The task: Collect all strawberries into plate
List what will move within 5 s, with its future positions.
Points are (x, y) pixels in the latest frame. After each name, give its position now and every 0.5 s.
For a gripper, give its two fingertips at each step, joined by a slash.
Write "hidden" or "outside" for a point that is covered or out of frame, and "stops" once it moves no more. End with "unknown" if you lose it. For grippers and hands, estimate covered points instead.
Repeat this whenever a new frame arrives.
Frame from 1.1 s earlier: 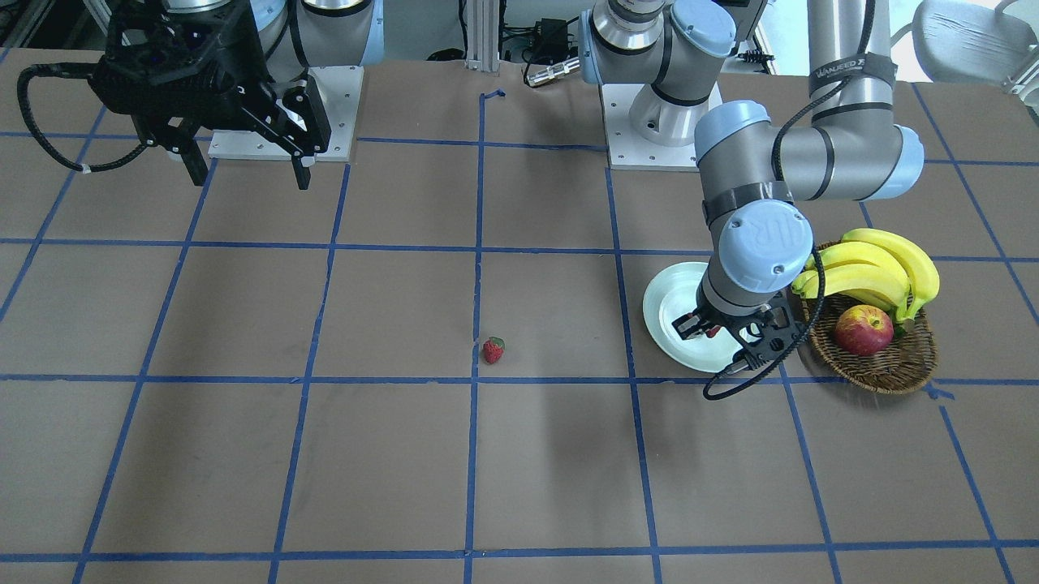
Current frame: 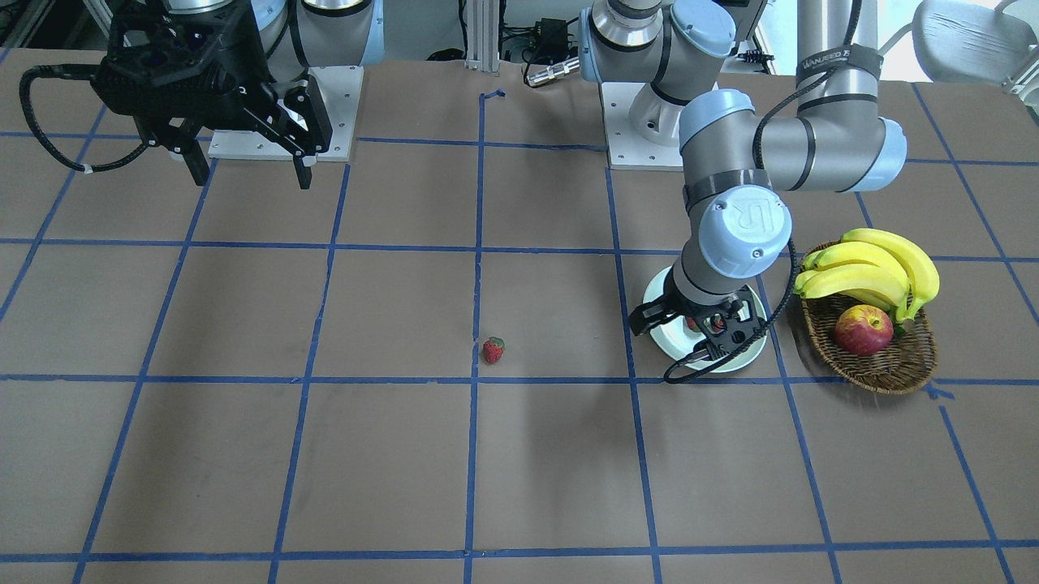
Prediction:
red strawberry: (494, 349) (494, 349) (494, 349) (495, 349) (508, 348) (573, 346) (659, 336) (675, 326) (681, 316) stops
robot's left gripper: (685, 301)/(634, 328) (580, 318)/(532, 346) (529, 321)/(482, 346) (512, 331)/(479, 348) (505, 339)/(488, 347) (563, 339)/(545, 347) (663, 321)/(644, 329) (694, 307)/(666, 318) (716, 301)/(658, 322) (683, 288)/(618, 299) (713, 229)/(638, 227)

